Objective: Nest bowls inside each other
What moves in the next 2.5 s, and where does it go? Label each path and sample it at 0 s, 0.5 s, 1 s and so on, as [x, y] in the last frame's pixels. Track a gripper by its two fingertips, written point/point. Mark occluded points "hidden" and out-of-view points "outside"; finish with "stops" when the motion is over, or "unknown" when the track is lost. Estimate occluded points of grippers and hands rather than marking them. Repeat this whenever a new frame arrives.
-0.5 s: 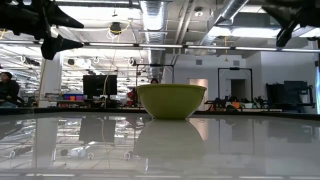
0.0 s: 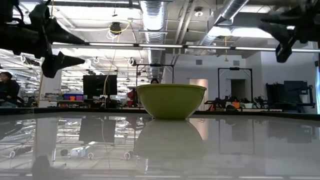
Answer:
robot's left gripper: [84, 60]/[83, 44] [84, 64]/[83, 48] [85, 65]/[81, 57] stops
robot's right gripper: [261, 19]/[257, 26] [257, 42]/[256, 49] [256, 56]/[254, 60] [256, 61]/[254, 64] stops

